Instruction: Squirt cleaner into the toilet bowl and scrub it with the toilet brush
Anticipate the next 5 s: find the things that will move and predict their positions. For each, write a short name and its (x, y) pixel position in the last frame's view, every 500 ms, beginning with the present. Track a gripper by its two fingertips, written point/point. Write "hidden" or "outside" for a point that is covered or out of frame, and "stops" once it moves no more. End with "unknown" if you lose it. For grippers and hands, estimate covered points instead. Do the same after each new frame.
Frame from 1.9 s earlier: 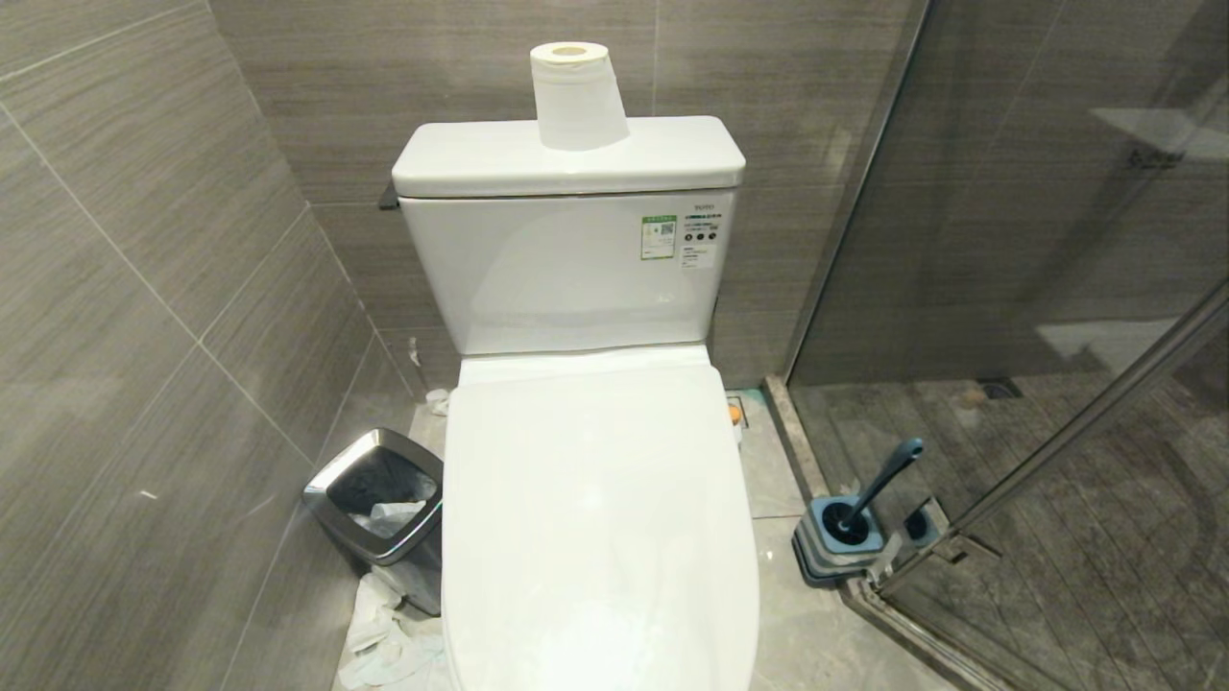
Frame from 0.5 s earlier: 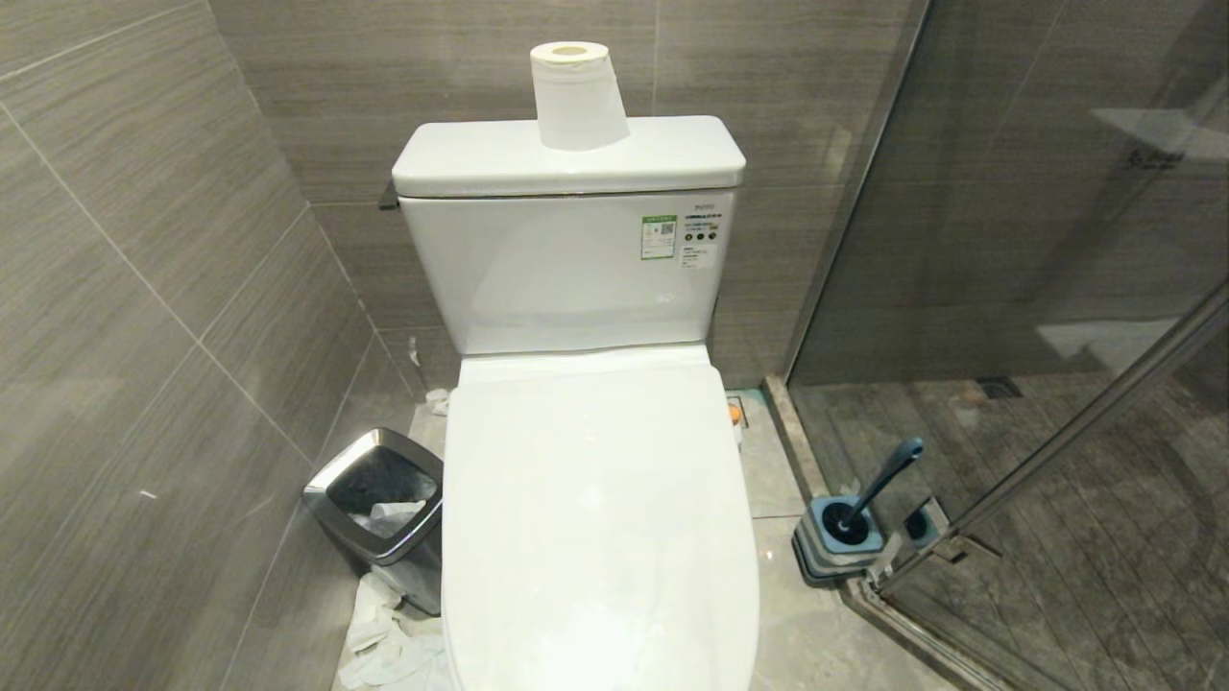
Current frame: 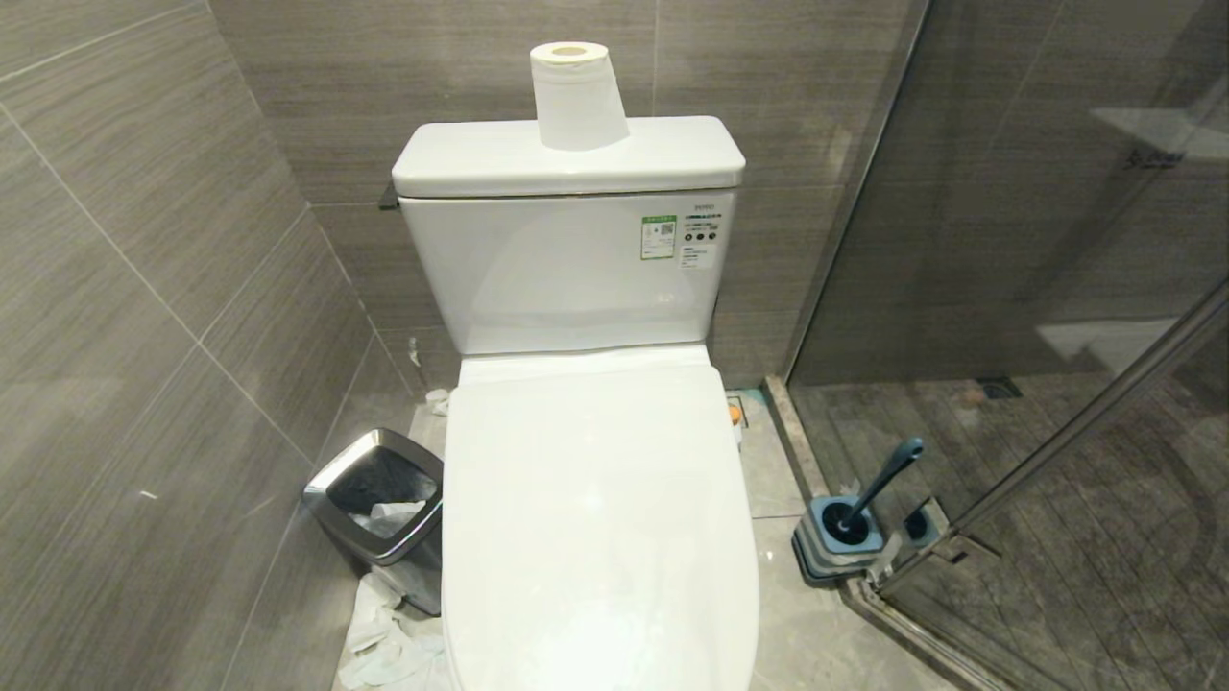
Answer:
robot's left gripper: outside outside (259, 384)/(261, 384) (369, 376)/(370, 375) (375, 424)/(376, 423) (391, 432)/(392, 431) (393, 438)/(394, 437) (389, 444)/(390, 444) (385, 487)/(385, 486) (393, 520)/(393, 520) (385, 559)/(392, 554)

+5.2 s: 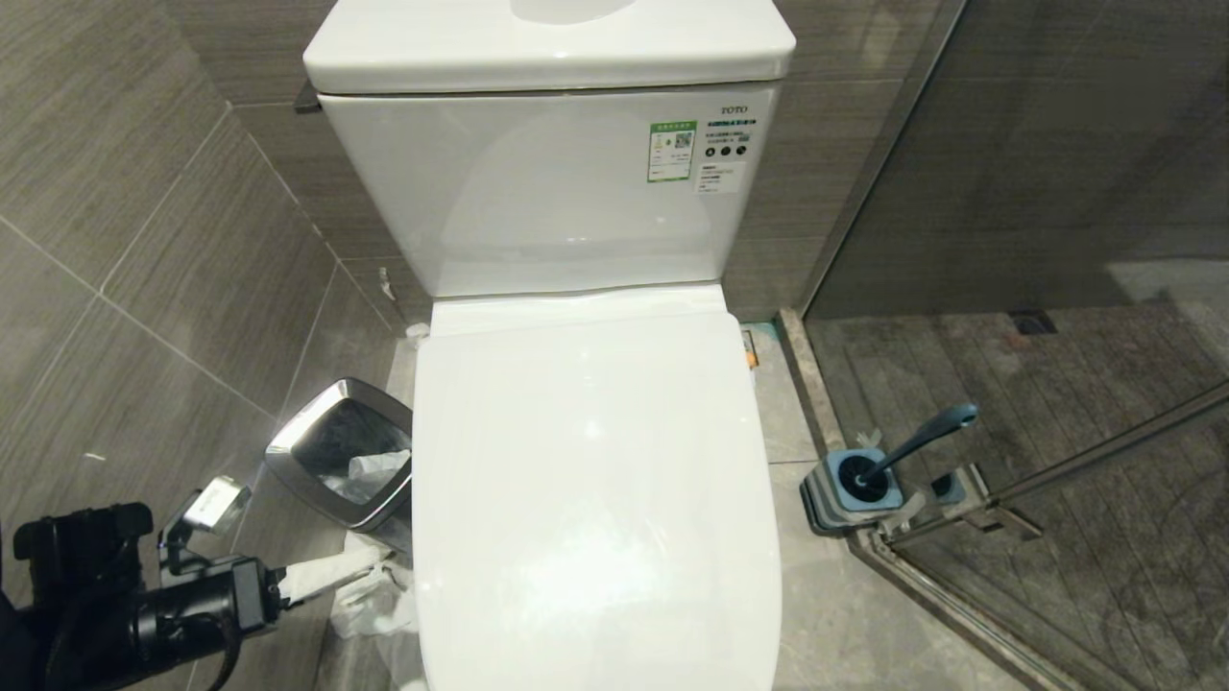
robot's left gripper: (381, 565)/(388, 559) (399, 579)/(411, 585) (421, 597)/(433, 608) (428, 598)/(441, 610) (426, 579)/(439, 595) (426, 574)/(439, 593) (423, 581)/(436, 602) (424, 599)/(437, 620) (432, 597)/(444, 624) stops

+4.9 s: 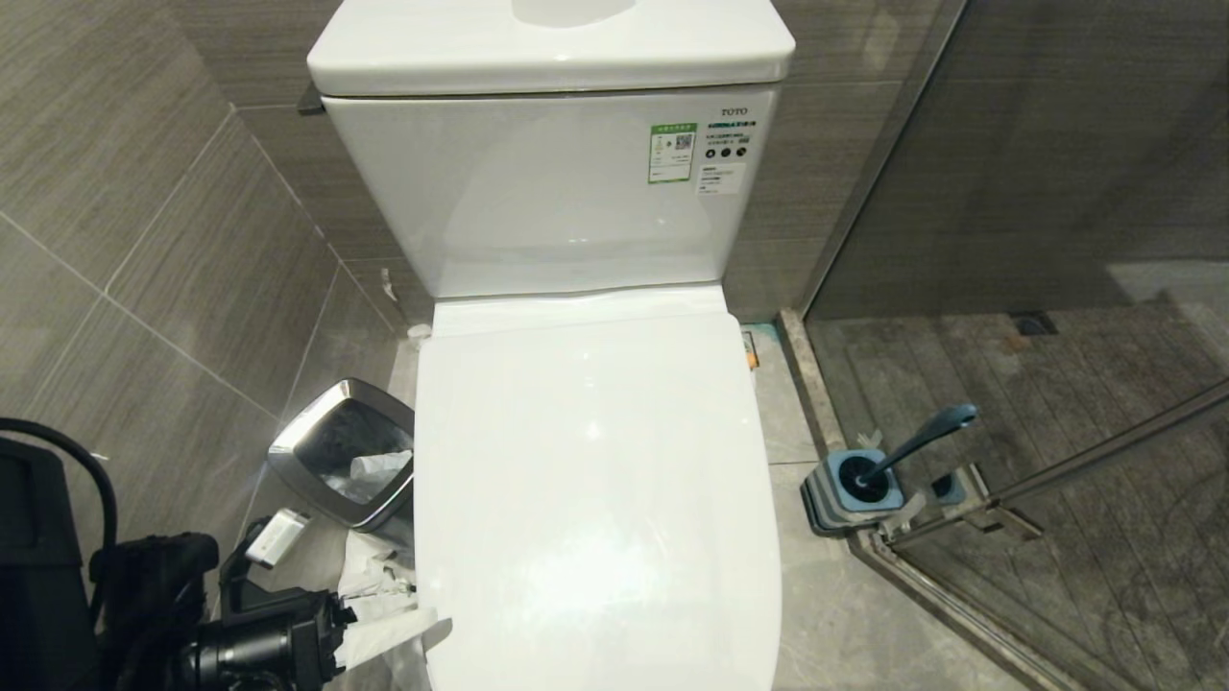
white toilet lid and seat: (595, 518) (595, 518) (597, 520) (599, 520) (597, 518) (596, 517) (595, 516) (597, 514) (597, 514) (591, 506) (585, 489)
robot's left gripper: (430, 596)/(447, 623) (431, 603)/(450, 630) (435, 614)/(459, 638) (443, 615)/(474, 641) (458, 633)/(487, 659) (463, 633)/(485, 655) (461, 602)/(478, 595) (465, 588)/(473, 574) (465, 563)/(466, 537) (454, 516)/(435, 470) (437, 512)/(379, 443)

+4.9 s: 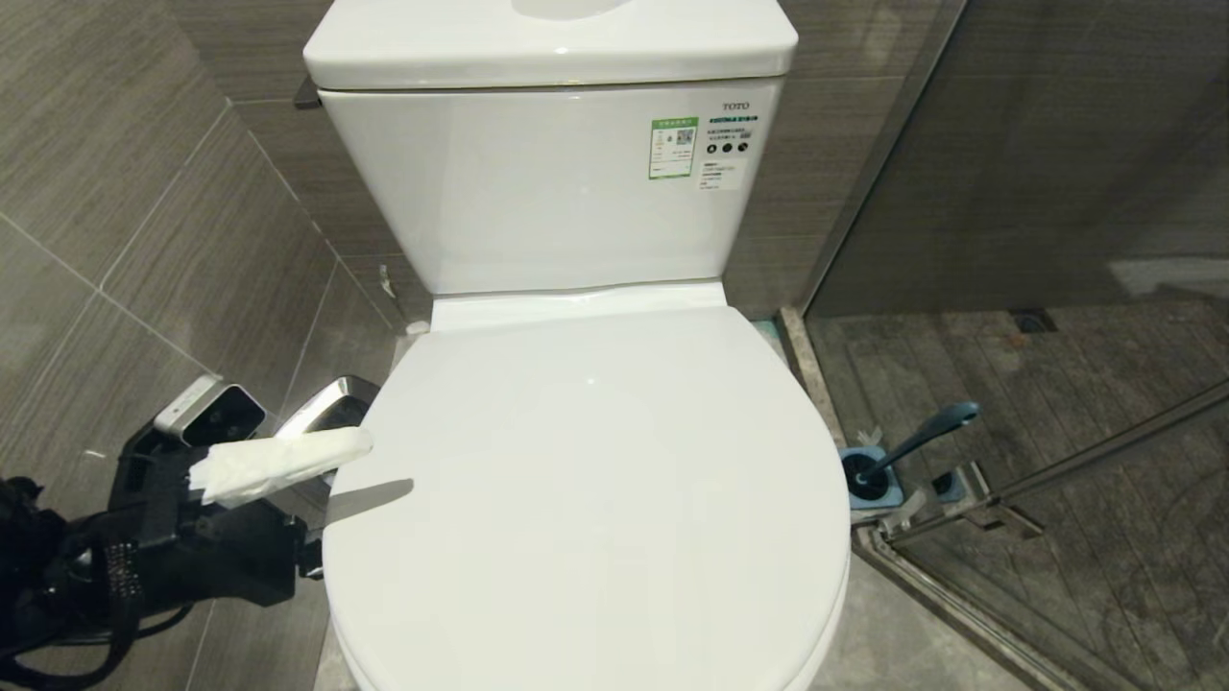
white toilet lid and seat: (586, 499) (578, 424) (571, 350) (563, 273) (556, 197) (553, 161) stops
robot's left gripper: (439, 510)/(390, 444) (412, 482)/(280, 376) (402, 417)/(243, 289) (400, 341)/(223, 185) (401, 268)/(218, 85) (395, 189)/(239, 5) (411, 152)/outside (427, 170)/(363, 81) (438, 164)/(403, 108) (448, 188)/(431, 155) (440, 177)/(421, 139)

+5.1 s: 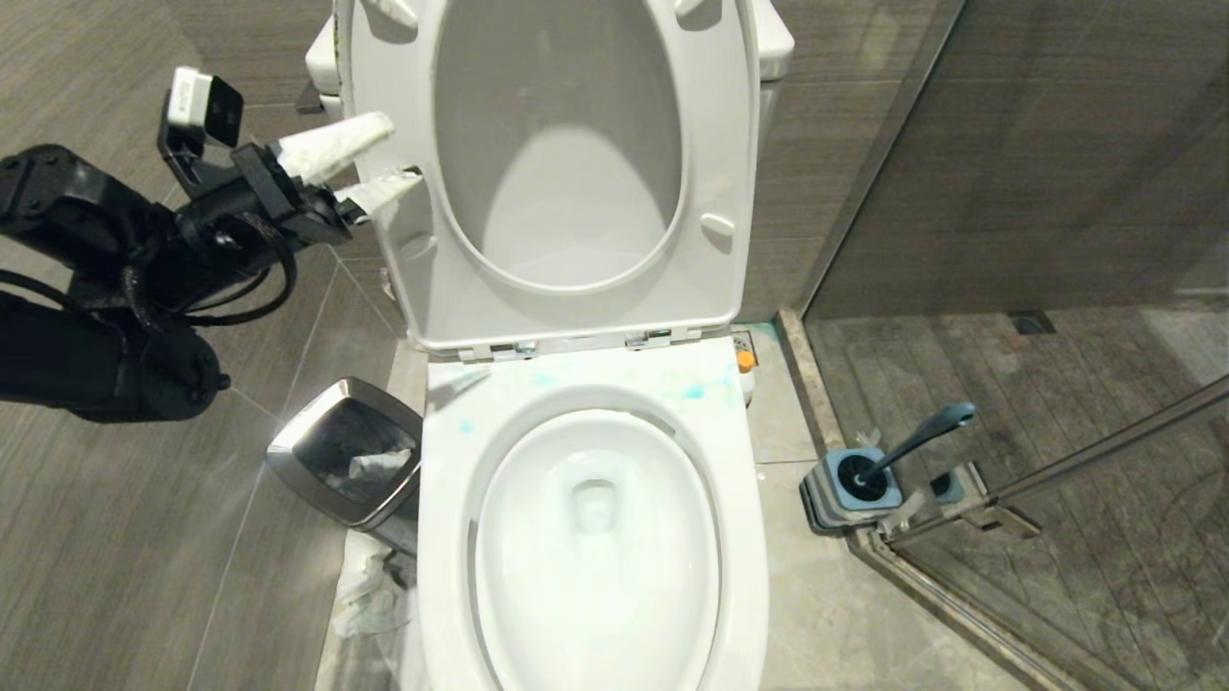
robot's left gripper: (436, 168)/(412, 124) outside outside outside (298, 177)/(219, 1) (244, 203)/(311, 152) outside outside stops

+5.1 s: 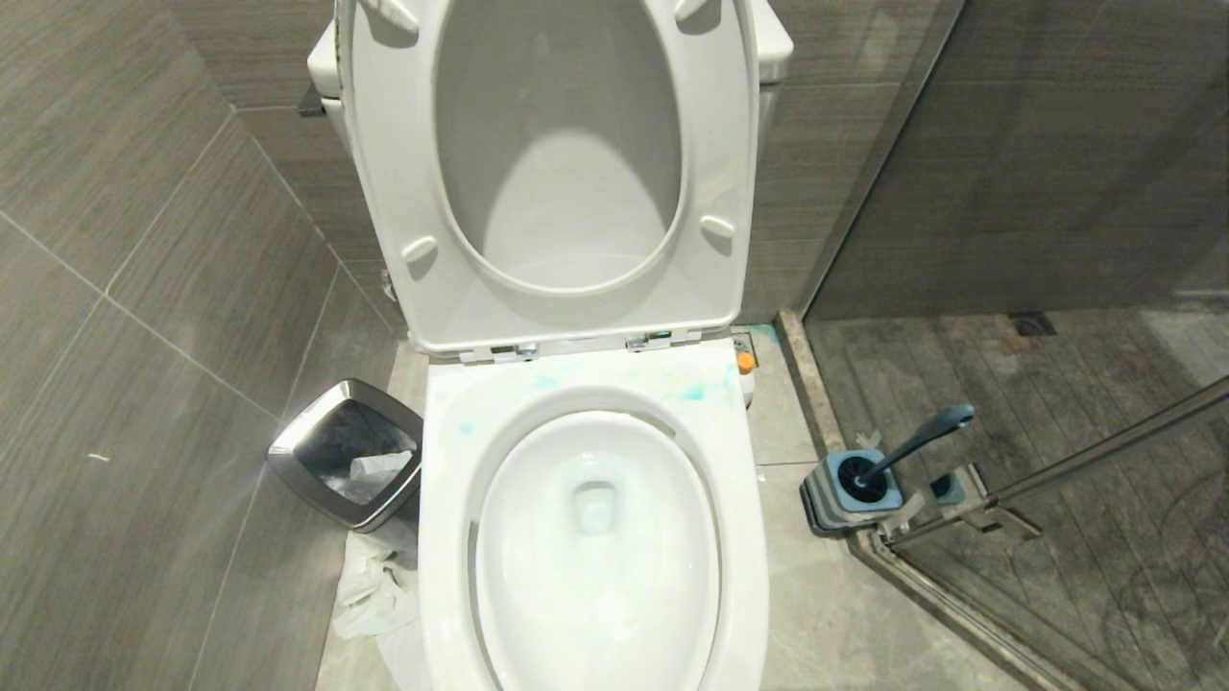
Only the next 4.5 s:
white toilet lid and seat: (553, 154) (553, 154) (553, 154) (553, 154) (552, 151) (547, 143) (533, 121) (519, 104) (509, 94) (499, 84)

